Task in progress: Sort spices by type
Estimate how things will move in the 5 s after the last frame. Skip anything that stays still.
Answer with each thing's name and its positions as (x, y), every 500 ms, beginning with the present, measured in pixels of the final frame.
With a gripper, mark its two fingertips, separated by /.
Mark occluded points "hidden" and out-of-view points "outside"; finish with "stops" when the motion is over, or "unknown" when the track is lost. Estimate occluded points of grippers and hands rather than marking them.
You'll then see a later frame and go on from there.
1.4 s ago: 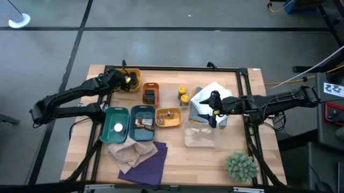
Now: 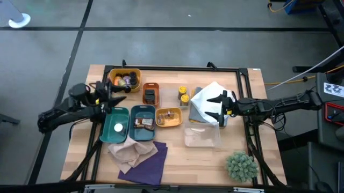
robot's left gripper: (126, 88)/(126, 96) (134, 90)/(135, 98) (135, 90)/(137, 98) (136, 93)/(139, 100) stops
robot's right gripper: (204, 112)/(207, 100) (206, 113)/(208, 103) (207, 114)/(209, 104) (207, 114)/(210, 104) (209, 112)/(212, 101) (213, 115)/(214, 104) stops

